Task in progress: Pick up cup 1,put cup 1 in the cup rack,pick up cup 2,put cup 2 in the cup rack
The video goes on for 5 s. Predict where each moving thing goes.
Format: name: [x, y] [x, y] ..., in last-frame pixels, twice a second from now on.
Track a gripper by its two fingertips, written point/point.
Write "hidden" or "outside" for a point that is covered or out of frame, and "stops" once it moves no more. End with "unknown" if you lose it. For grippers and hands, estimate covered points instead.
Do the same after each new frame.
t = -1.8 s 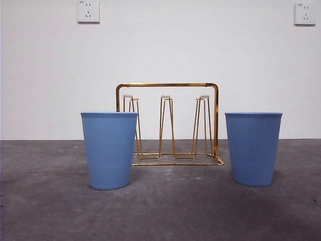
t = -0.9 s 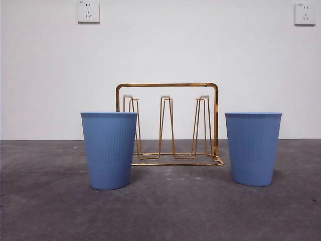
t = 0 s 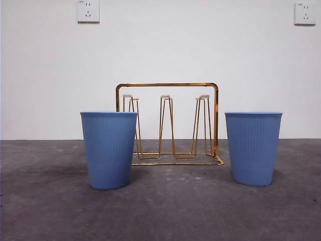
blue ribbed cup: [253, 148] [253, 148] [252, 116] hidden hidden hidden hidden hidden hidden hidden hidden

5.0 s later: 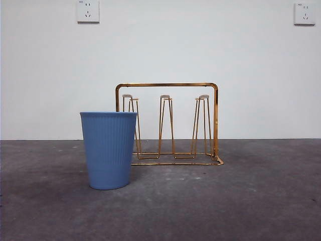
blue ribbed cup: hidden [205, 5] [206, 28] [203, 51] [206, 67] [207, 81] [208, 100] [205, 117] [206, 120] stops
left gripper: outside outside [187, 10]/[216, 2] [186, 37]/[215, 31] [189, 53]/[217, 48] [191, 66]/[218, 62] [192, 84]/[220, 82] [190, 100]/[218, 99] [190, 104]/[218, 102] [190, 106]/[220, 103] [189, 120]/[223, 117]

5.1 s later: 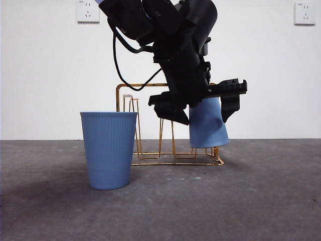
left gripper: [189, 125]/[224, 123] [194, 140]/[232, 137] [216, 152]/[259, 141] [259, 67]/[308, 34] outside outside outside outside outside outside outside
right gripper: outside outside outside outside outside [149, 39]/[185, 64] [120, 122]/[152, 131] [133, 135]/[138, 137] outside outside outside

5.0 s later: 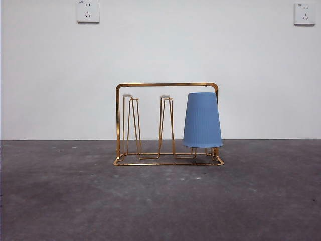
blue ribbed cup: hidden hidden hidden hidden hidden hidden [116, 5] [119, 24] [126, 63] [126, 88] [128, 107]
left gripper: outside outside outside outside outside outside outside [101, 10]/[139, 11] [111, 54]/[145, 56] [113, 80]/[146, 83] [115, 97]/[147, 101]

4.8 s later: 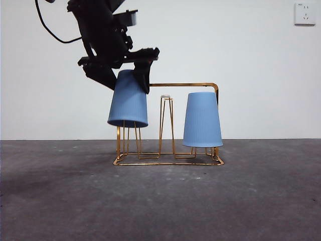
blue ribbed cup: [128, 100] [127, 118] [128, 118] stops
left gripper: [115, 91]/[148, 94] [113, 109]/[146, 113] [107, 123]/[143, 126] [97, 115]/[136, 112] [86, 90]/[128, 79] outside outside outside outside outside outside

